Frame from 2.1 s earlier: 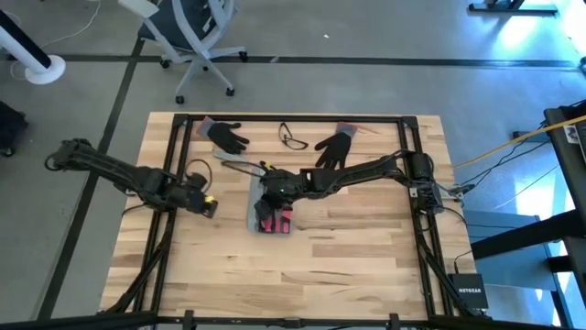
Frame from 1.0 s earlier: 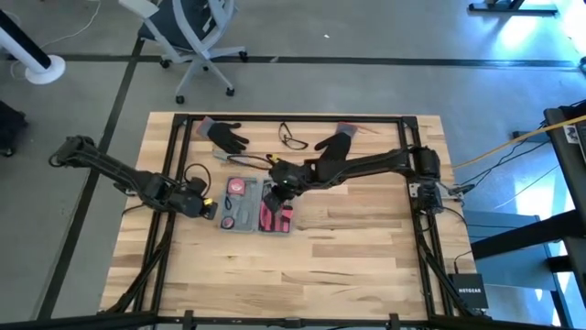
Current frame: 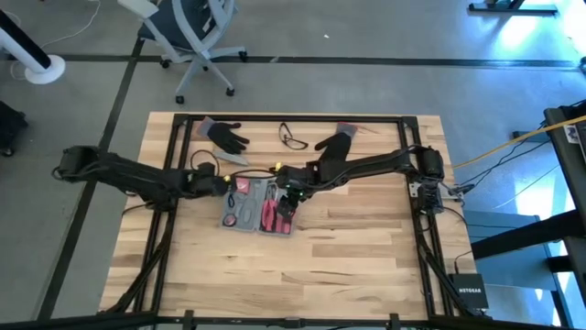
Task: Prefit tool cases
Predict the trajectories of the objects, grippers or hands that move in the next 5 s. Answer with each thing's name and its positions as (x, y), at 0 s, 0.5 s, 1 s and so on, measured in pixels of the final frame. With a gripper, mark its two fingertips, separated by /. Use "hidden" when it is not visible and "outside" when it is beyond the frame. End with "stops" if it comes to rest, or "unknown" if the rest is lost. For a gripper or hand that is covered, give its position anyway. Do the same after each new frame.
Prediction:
grey plastic tool case: (258, 206) (263, 207) (277, 218) (287, 225) (288, 224) (290, 224) (291, 223) (293, 223) stops
pink-handled pliers: (269, 210) (272, 212) (288, 223) (299, 228) (299, 228) (297, 228) (287, 231) stops
pink and black screwdriver: (288, 213) (293, 216) (309, 222) (319, 224) (319, 223) (322, 221) (323, 220) (325, 219) stops
robot's left gripper: (228, 185)/(228, 185) (237, 181)/(237, 181) (245, 201)/(245, 201) (249, 210)/(249, 210) stops
robot's right gripper: (282, 204)/(288, 195) (282, 200)/(288, 191) (295, 220)/(303, 212) (298, 221)/(307, 213) (302, 225)/(310, 217) (307, 219)/(308, 217) (285, 225)/(287, 224) (286, 229)/(288, 228) (282, 223)/(291, 219) (281, 227)/(281, 227) (280, 230)/(280, 230)

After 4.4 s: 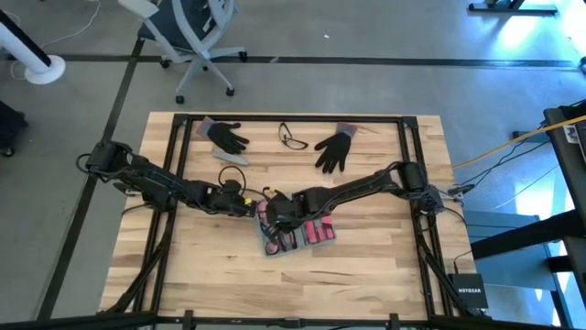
grey plastic tool case: (294, 223) (296, 223) (299, 223) (302, 222) (309, 219) (309, 219) (309, 222) (311, 226) (314, 227) (314, 227) (310, 229)
pink-handled pliers: (285, 232) (287, 232) (289, 232) (292, 231) (298, 225) (298, 225) (298, 227) (300, 231) stops
pink and black screwdriver: (326, 218) (328, 217) (329, 216) (332, 215) (339, 214) (339, 214) (340, 216) (341, 220) stops
robot's left gripper: (248, 209)/(248, 209) (248, 209)/(248, 209) (248, 209)/(248, 209) (247, 208)/(247, 208) (247, 202)/(247, 202) (247, 202)/(247, 202) (248, 200)/(248, 200) stops
robot's right gripper: (281, 225)/(281, 225) (280, 233)/(280, 233) (282, 210)/(282, 210) (291, 211)/(291, 211) (319, 197)/(319, 197) (322, 205)/(322, 205) (322, 223)/(322, 223) (322, 209)/(322, 209) (322, 213)/(322, 213) (326, 201)/(326, 201) (320, 195)/(320, 195)

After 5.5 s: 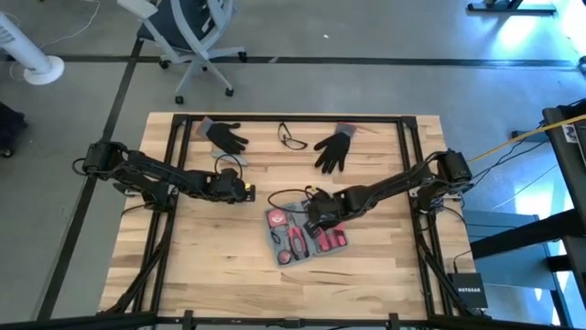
pink and black screwdriver: (336, 224) (336, 225) (321, 222) (320, 221) (320, 221) (320, 221) (320, 221) (311, 224) stops
robot's right gripper: (323, 225)/(323, 225) (320, 211)/(320, 211) (322, 215)/(322, 215) (319, 198)/(319, 198) (322, 220)/(327, 216) (319, 225)/(329, 220) (316, 225)/(326, 220) (312, 229)/(319, 226) (307, 227)/(313, 225) stops

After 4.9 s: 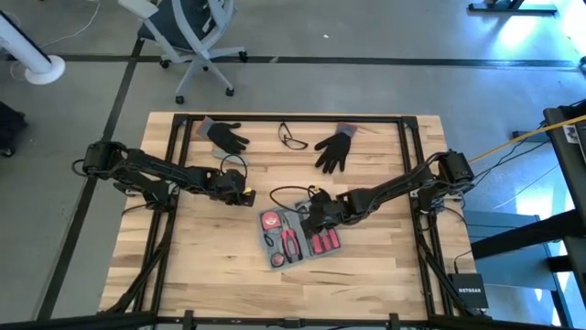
pink and black screwdriver: (308, 225) (304, 225) (303, 225) (303, 225) (303, 225) (303, 226) (302, 226) (299, 227) (297, 227) stops
robot's left gripper: (245, 203)/(245, 203) (245, 205)/(245, 205) (236, 222)/(236, 222) (248, 240)/(248, 240) (256, 230)/(256, 230) stops
robot's right gripper: (309, 226)/(315, 223) (306, 227)/(312, 224) (303, 226)/(309, 224) (304, 230)/(310, 227) (302, 231)/(308, 228) (300, 231)/(306, 229) (297, 231)/(303, 229) (293, 232)/(298, 230) (299, 230)/(305, 227) (295, 231)/(301, 228) (294, 228)/(294, 228)

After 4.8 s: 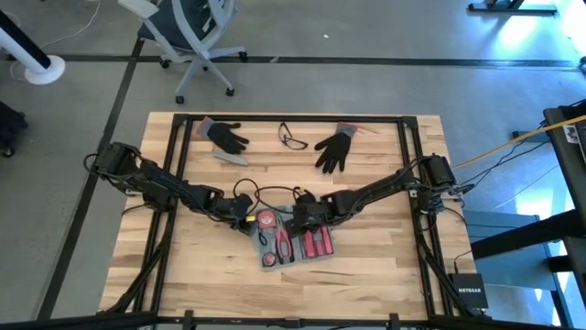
grey plastic tool case: (293, 234) (295, 235) (297, 236) (299, 238) (299, 238) (301, 239) (301, 235) (287, 222) (275, 215) stops
pink-handled pliers: (283, 239) (284, 241) (287, 243) (290, 246) (290, 246) (292, 246) (291, 241) (277, 226) (264, 218) stops
pink and black screwdriver: (293, 226) (292, 227) (292, 229) (293, 231) (294, 235) (296, 237) (295, 230) (282, 218) (273, 212) stops
robot's left gripper: (255, 230)/(255, 230) (255, 230)/(255, 230) (256, 235)/(256, 235) (253, 224)/(253, 224) (276, 237)/(276, 237) (285, 247)/(285, 247) (283, 236)/(283, 236) (269, 222)/(269, 222) (265, 214)/(265, 214) (258, 211)/(258, 211) (258, 208)/(258, 208)
robot's right gripper: (294, 229)/(300, 227) (291, 230)/(291, 230) (294, 230)/(294, 230) (296, 232)/(296, 232) (297, 230)/(297, 230) (303, 233)/(303, 233) (304, 231)/(304, 231) (300, 226)/(300, 226) (285, 212)/(285, 212) (278, 211)/(278, 211) (279, 213)/(279, 213)

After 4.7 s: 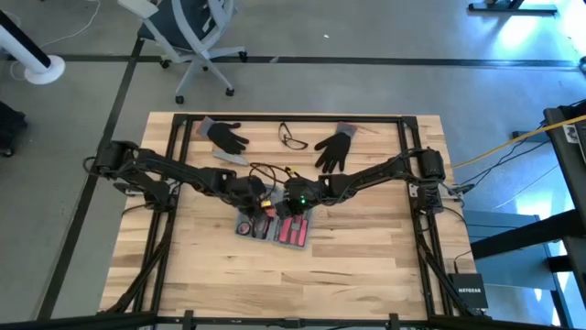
grey plastic tool case: (274, 214) (275, 215) (276, 216) (277, 216) (277, 217) (278, 218) (278, 219) (277, 219) (279, 220) (283, 220) (286, 221)
pink-handled pliers: (263, 217) (264, 218) (265, 218) (266, 218) (266, 220) (267, 221) (267, 221) (266, 221) (268, 222) (272, 222) (275, 223)
pink and black screwdriver: (271, 212) (271, 212) (271, 212) (271, 213) (271, 215) (270, 218) (270, 219) (269, 220) (271, 221) (275, 222) (278, 222)
robot's left gripper: (264, 215)/(264, 215) (260, 211)/(260, 211) (263, 212)/(263, 212) (264, 212)/(264, 212) (264, 215)/(264, 215) (265, 216)/(265, 216) (266, 217)/(266, 217) (262, 212)/(262, 212) (264, 217)/(264, 217) (269, 220)/(269, 220) (278, 221)/(278, 221)
robot's right gripper: (279, 214)/(279, 214) (278, 210)/(278, 210) (278, 211)/(278, 211) (282, 208)/(282, 208) (281, 212)/(281, 212) (281, 216)/(281, 216) (271, 217)/(271, 217) (261, 212)/(261, 212) (274, 237)/(274, 237) (276, 235)/(276, 235) (280, 234)/(280, 234)

